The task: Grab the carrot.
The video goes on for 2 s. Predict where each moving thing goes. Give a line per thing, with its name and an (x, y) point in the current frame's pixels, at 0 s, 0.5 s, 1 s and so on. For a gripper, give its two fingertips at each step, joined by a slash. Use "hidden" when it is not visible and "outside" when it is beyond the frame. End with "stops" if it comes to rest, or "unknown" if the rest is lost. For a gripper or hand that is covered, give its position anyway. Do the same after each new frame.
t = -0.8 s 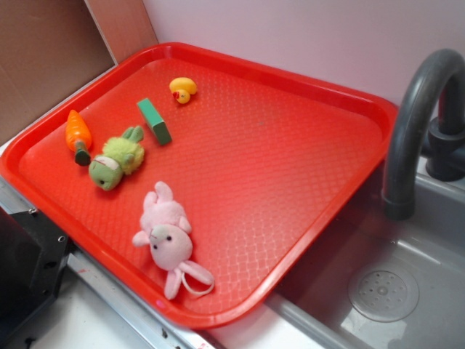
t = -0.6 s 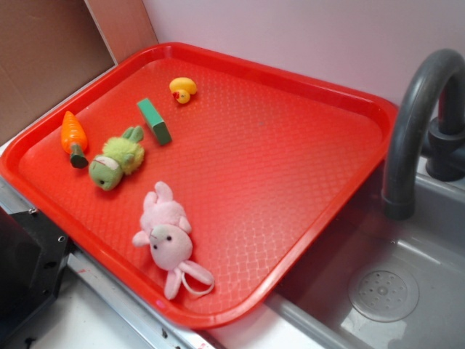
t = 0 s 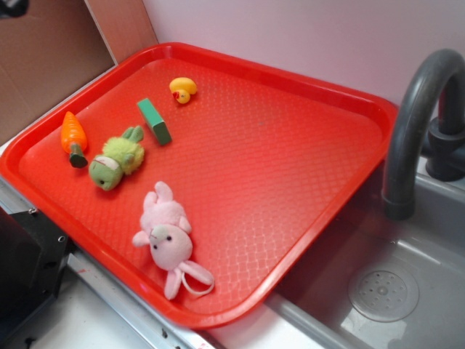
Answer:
robot's right gripper: outside/(12, 12) outside/(50, 38) (21, 89)/(75, 75) (43, 128)/(92, 116) (57, 142)/(100, 131)

